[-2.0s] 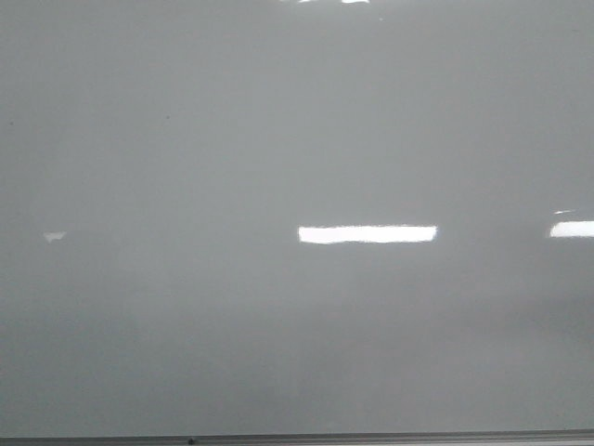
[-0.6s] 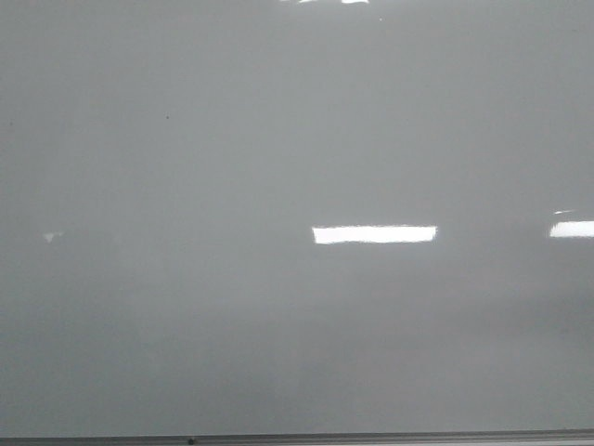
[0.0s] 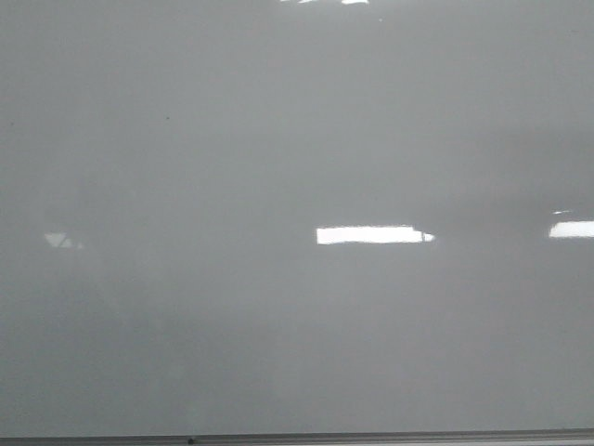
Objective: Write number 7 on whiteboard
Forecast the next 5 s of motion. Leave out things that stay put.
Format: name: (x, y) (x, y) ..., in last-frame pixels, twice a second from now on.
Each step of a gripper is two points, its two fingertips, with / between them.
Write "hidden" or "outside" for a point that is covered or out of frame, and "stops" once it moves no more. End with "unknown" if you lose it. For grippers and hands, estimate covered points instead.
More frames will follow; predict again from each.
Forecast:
whiteboard marker with red magnet: hidden hidden hidden hidden hidden hidden (113, 113) (187, 141) (237, 152) (245, 143) (259, 131)
left black gripper: outside outside outside outside outside outside (109, 177)/(124, 150) (157, 237)/(180, 207) (194, 264)/(222, 233) (210, 250)/(239, 216) (167, 197)/(199, 159)
right black gripper: outside outside outside outside outside outside outside (516, 65)/(553, 97) (327, 90)/(392, 135) (247, 91)/(302, 128) (273, 75)/(319, 108)

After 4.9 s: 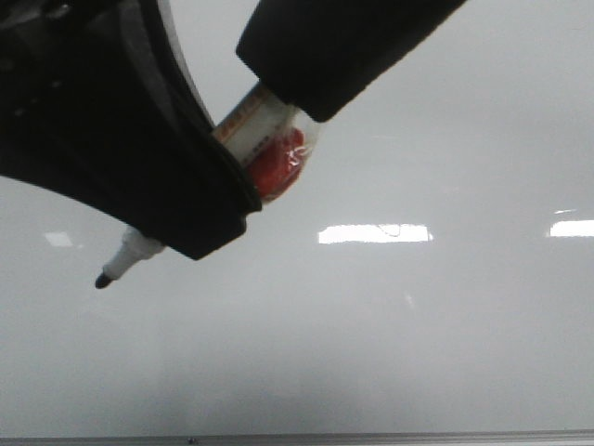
whiteboard marker with red magnet: (251, 136) (285, 116) (245, 114) (232, 125) (275, 145) (267, 191) (176, 180) (81, 147) (45, 139) (33, 143) hidden
left black gripper: (219, 242)/(250, 204) (9, 62)/(42, 19) outside outside outside outside outside (28, 265)/(42, 225) (29, 257)/(43, 217) (17, 237)/(26, 203) outside
right black gripper: (262, 78)/(312, 113) (307, 67)/(343, 93) (255, 83)/(278, 101) (236, 102)/(253, 117) (282, 121)/(298, 135) (275, 165)/(296, 180) (193, 141)/(232, 165) (110, 97)/(167, 127) (72, 87)/(134, 115) (65, 85)/(125, 111) outside

